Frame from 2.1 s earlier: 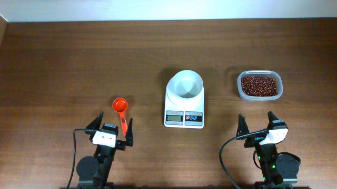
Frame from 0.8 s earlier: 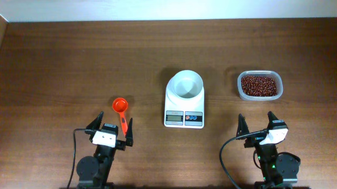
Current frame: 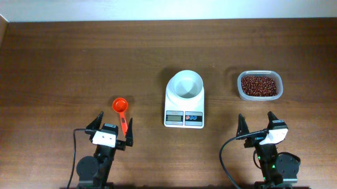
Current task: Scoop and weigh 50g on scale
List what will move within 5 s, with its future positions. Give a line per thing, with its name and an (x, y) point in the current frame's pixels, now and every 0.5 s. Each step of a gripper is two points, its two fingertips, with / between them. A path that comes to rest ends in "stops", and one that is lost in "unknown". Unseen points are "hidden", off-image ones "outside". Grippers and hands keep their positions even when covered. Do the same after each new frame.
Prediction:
robot's left gripper: (102, 113)/(130, 119) (102, 113)/(130, 119) (102, 113)/(130, 119) (104, 120)/(131, 125) (103, 119)/(131, 126) (102, 116)/(131, 122) (101, 118)/(130, 124) (100, 118)/(129, 124) (101, 111)/(130, 116) (108, 112)/(136, 119) (109, 114)/(136, 117)

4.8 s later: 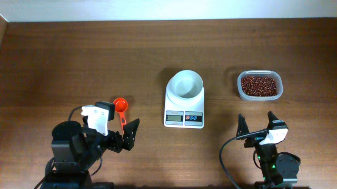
robot's left gripper: (112, 112)/(138, 120) (104, 109)/(131, 108) (103, 110)/(129, 108) (93, 111)/(122, 107) (94, 110)/(123, 105) (94, 109)/(123, 103) (94, 109)/(123, 103) (96, 121)/(120, 110) (98, 126)/(121, 115) (102, 133)/(124, 121) (108, 132)/(129, 120)

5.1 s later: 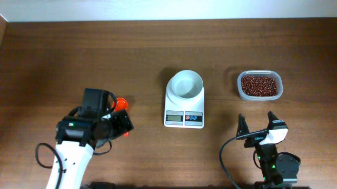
orange measuring scoop: (122, 113) (122, 113) (122, 113) (122, 113) (122, 113) (125, 111) (124, 124) (131, 132) (138, 140) (142, 135) (149, 133)
robot's left gripper: (108, 133)/(129, 122) (110, 138)/(130, 125) (110, 133)/(131, 120) (104, 116)/(124, 105) (103, 109)/(114, 103) (112, 105)/(112, 105) (108, 130)/(108, 130) (110, 146)/(110, 146) (124, 143)/(124, 143) (129, 134)/(129, 134) (136, 137)/(136, 137)
robot's right gripper: (241, 115)/(268, 113) (241, 115)/(268, 113) (241, 115)/(268, 113) (241, 115)/(268, 113) (241, 115)/(268, 113) (241, 115)/(268, 113) (241, 115)/(268, 113) (241, 115)/(268, 113) (214, 143)/(218, 134) (193, 136)/(201, 135) (164, 138)/(172, 135)

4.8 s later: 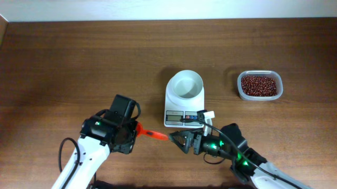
orange measuring scoop: (145, 132) (156, 135) (164, 139) (167, 139) (176, 140) (216, 130) (261, 117) (256, 108) stops
robot's left gripper: (131, 136)/(131, 136) (141, 138)/(141, 138) (148, 140)/(148, 140) (149, 140)/(149, 140) (140, 132)/(147, 122) (158, 122)/(158, 122) (178, 117)/(178, 117) (181, 116)/(181, 116) (184, 116)/(184, 116) stops
robot's right gripper: (170, 135)/(180, 133) (162, 139)/(168, 139) (163, 138)/(166, 138) (165, 139)/(166, 139) (176, 142)/(176, 142) (218, 136)/(218, 136) (268, 124)/(268, 124) (255, 112)/(255, 112) stops

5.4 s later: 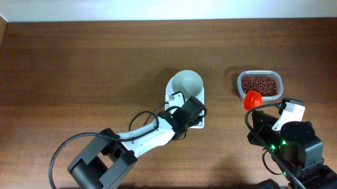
orange measuring scoop: (256, 108) (258, 100) (261, 87) (259, 82) (259, 82) (255, 83) (253, 83) (252, 85) (250, 96) (247, 107) (250, 114)
robot's left gripper: (183, 115)/(183, 115) (174, 122)/(174, 122) (183, 119)/(183, 119) (184, 117)/(184, 117) (184, 116)/(184, 116) (185, 114)/(185, 114) (140, 114)/(168, 114) (132, 103)/(152, 125) (137, 102)/(154, 125) stops
robot's right gripper: (255, 112)/(255, 112) (255, 112)/(255, 112) (259, 91)/(259, 91) (257, 86)/(258, 86) (257, 86)/(258, 86) (254, 87)/(254, 87) (251, 87)/(252, 87) (251, 88)/(251, 88) (251, 97)/(252, 97) (246, 112)/(247, 112) (249, 116)/(249, 116)

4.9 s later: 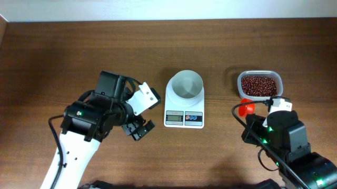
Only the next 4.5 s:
orange measuring scoop: (250, 114) hidden (270, 87) (267, 88) (265, 89) (269, 90) (276, 89) (278, 88) (274, 83) (236, 81)
robot's right gripper: (249, 116)/(249, 117) (261, 107)/(261, 107) (266, 80)/(267, 80) (257, 87)/(258, 87) (265, 90)/(265, 90) (273, 93)/(273, 93) (278, 91)/(278, 91) (281, 90)/(281, 90) (282, 86)/(282, 86) (238, 80)/(238, 80)

